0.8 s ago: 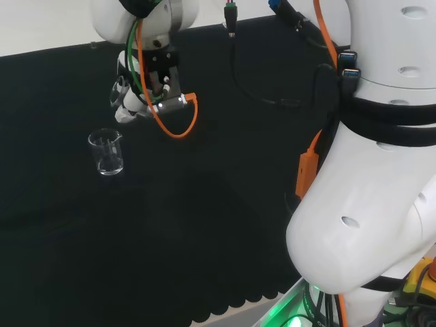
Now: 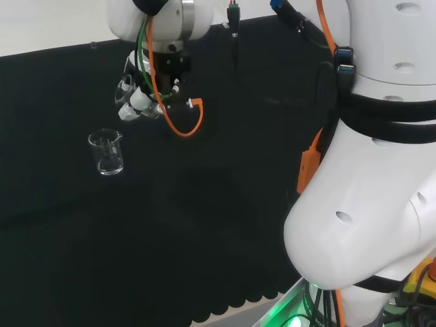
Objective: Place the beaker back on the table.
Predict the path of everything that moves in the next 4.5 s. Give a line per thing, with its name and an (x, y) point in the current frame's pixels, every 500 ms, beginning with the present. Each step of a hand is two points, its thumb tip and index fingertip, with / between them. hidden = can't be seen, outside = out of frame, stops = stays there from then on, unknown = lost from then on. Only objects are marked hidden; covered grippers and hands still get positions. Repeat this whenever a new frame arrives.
clear glass beaker: (138, 99) (141, 104) (145, 109) (149, 113) (148, 117) (148, 121) (150, 123) (152, 125) stops
five-fingered robot hand: (122, 116)/(124, 87) (124, 118)/(128, 91) (127, 119)/(133, 95) (129, 121)/(137, 99) (129, 125)/(137, 104) (129, 128)/(138, 108) (132, 129)/(141, 109) (134, 131)/(144, 111) (137, 129)/(142, 112) (136, 126)/(141, 103)

